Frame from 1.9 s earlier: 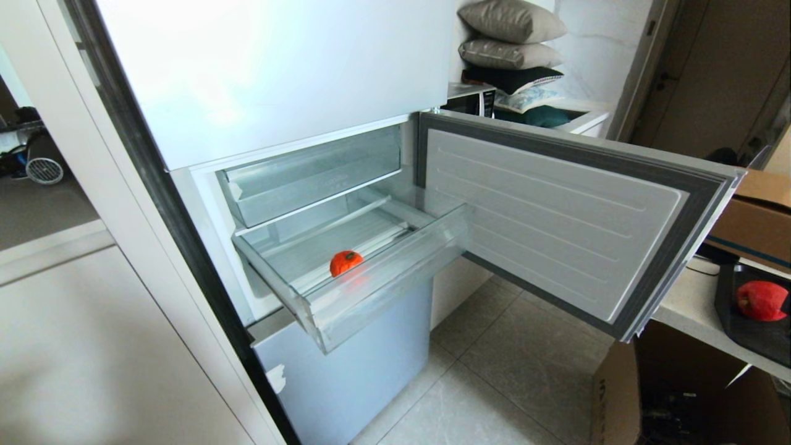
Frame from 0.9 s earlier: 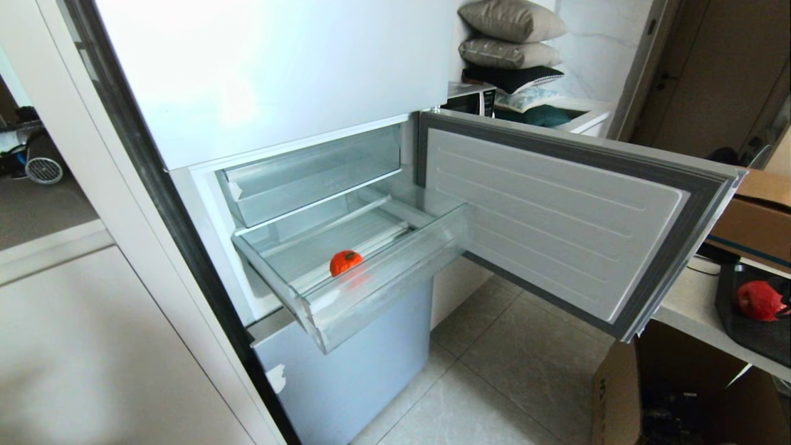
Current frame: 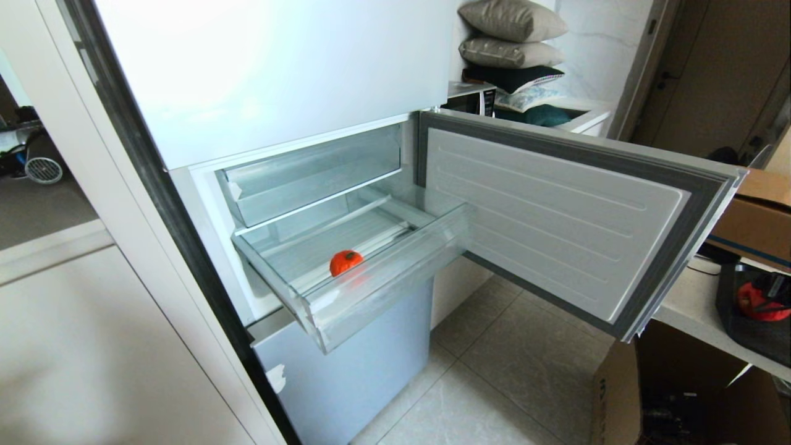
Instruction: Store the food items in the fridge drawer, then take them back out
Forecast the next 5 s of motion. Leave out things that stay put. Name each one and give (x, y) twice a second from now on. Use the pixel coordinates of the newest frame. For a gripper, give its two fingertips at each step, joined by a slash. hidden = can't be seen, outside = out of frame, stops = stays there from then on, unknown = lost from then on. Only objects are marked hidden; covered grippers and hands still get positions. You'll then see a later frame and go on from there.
red round fruit: (761, 300) (761, 300) (761, 300) (762, 300) (768, 298) (787, 310) (777, 367) (782, 436) hidden hidden hidden
small orange pumpkin: (346, 265) (346, 265) (346, 265) (346, 265) (346, 265) (346, 265) (346, 265) (346, 265) (350, 264) (391, 263) (486, 267)
clear plastic fridge drawer: (353, 260) (353, 260) (353, 260) (353, 260) (353, 260) (353, 260) (353, 260) (353, 260) (358, 259) (403, 258) (512, 263)
silver fridge door with white lining: (561, 218) (561, 218) (561, 218) (561, 218) (561, 218) (561, 218) (561, 218) (561, 218) (566, 219) (617, 233) (712, 255)
right gripper: (750, 310)/(768, 279) (738, 308)/(757, 278) (734, 300)/(754, 279) (738, 295)/(753, 280) (744, 292)/(759, 278) (768, 305)/(784, 289) (748, 359)/(769, 339) (761, 440)/(781, 413) outside outside outside

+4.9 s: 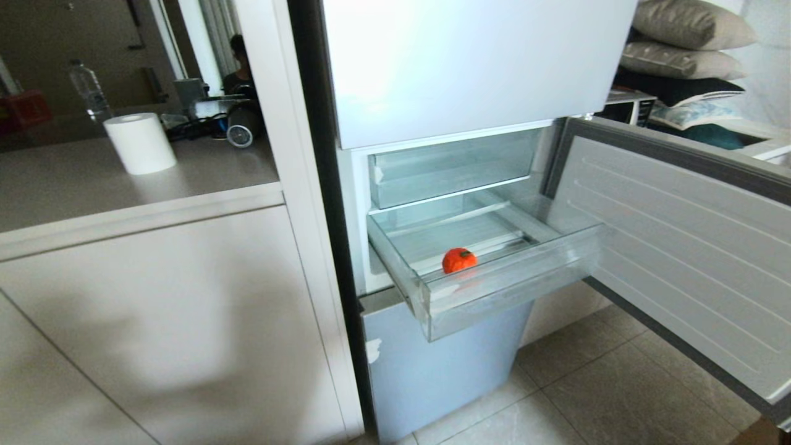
red round fruit: hidden hidden hidden hidden hidden (679, 251) (654, 255) (649, 266) (646, 275) stops
small orange pumpkin: (460, 262) (558, 282) (597, 289) stops
clear plastic fridge drawer: (480, 257) (599, 278) (647, 286) stops
silver fridge door with white lining: (698, 256) (749, 254) (770, 256) stops
right gripper: outside outside outside outside outside (651, 246)/(664, 233) (630, 251)/(642, 237) (625, 258)/(638, 245) (623, 256)/(640, 244) (668, 239)/(685, 225) (727, 294)/(736, 286)

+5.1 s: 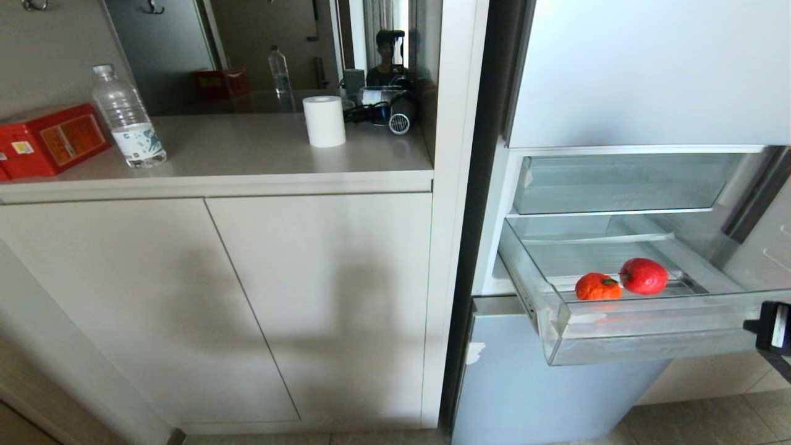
red round fruit: (645, 277) (645, 277) (627, 262) (606, 243) (594, 233) (586, 227) (586, 227) (586, 227) (586, 227) (585, 227) (566, 224)
small orange pumpkin: (598, 289) (598, 289) (584, 271) (568, 251) (557, 240) (550, 234) (550, 234) (550, 234) (550, 234) (549, 233) (531, 231)
clear plastic fridge drawer: (649, 286) (649, 286) (633, 271) (616, 256) (606, 247) (599, 242) (599, 242) (599, 242) (599, 242) (598, 242) (578, 238)
right gripper: (743, 326)/(746, 323) (674, 353)/(678, 349) (629, 317)/(631, 313) (600, 280)/(602, 276) (583, 266)/(586, 262) (572, 261)/(575, 258) (569, 252)/(571, 248) (583, 253)/(585, 250) (655, 253)/(659, 250) outside outside

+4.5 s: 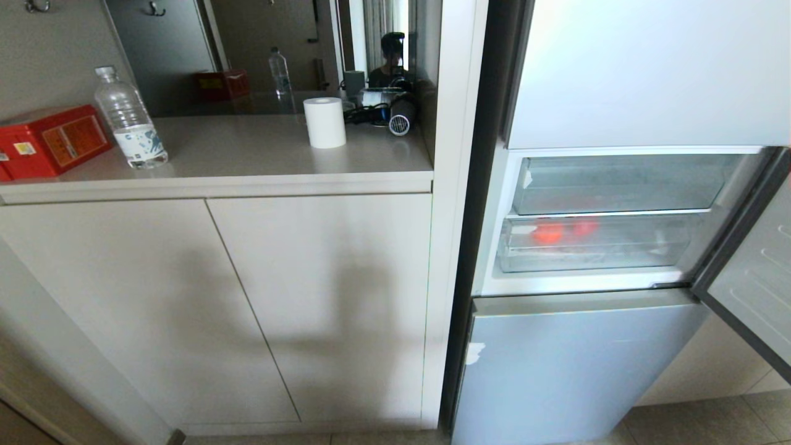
red round fruit: (586, 227) (567, 224) (549, 221) (521, 219) (454, 217) (387, 216) (347, 215) stops
small orange pumpkin: (550, 234) (532, 231) (515, 229) (488, 228) (423, 229) (358, 229) (319, 230) stops
clear plastic fridge drawer: (599, 242) (580, 238) (560, 234) (530, 231) (458, 230) (387, 228) (344, 227) stops
silver fridge door with white lining: (771, 256) (761, 256) (750, 256) (731, 254) (677, 243) (623, 232) (591, 225) stops

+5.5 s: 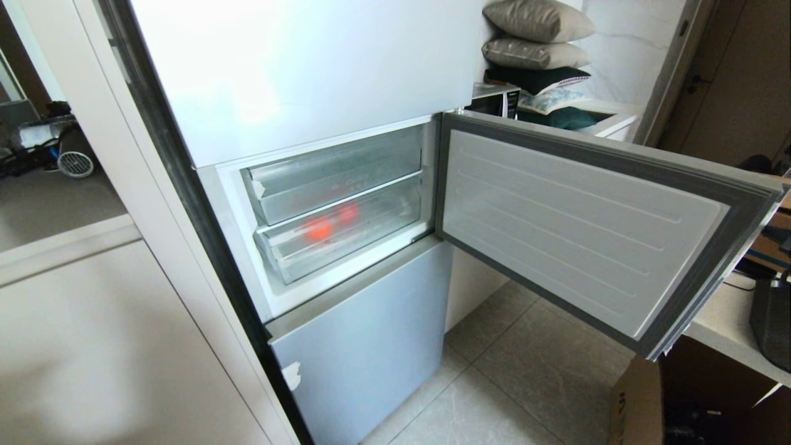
silver fridge door with white lining: (592, 227) (588, 236) (563, 251) (525, 269) (468, 266) (432, 262) (438, 263) (394, 250) (359, 234) (337, 219) (337, 219)
right gripper: (746, 256)/(750, 252) (749, 256)/(753, 252) (721, 265)/(725, 261) (674, 275)/(678, 272) (592, 257)/(595, 253) (518, 243)/(520, 239) (470, 230)/(472, 226) (424, 212)/(426, 209) (390, 207)/(393, 205) (369, 228)/(371, 226) (397, 232)/(399, 229)

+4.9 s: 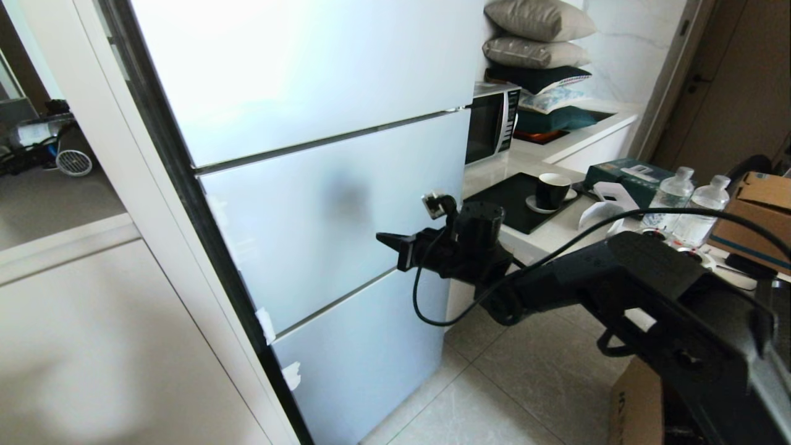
right gripper: (376, 236)/(378, 234) (533, 204)/(537, 199) outside outside outside outside outside outside outside outside outside

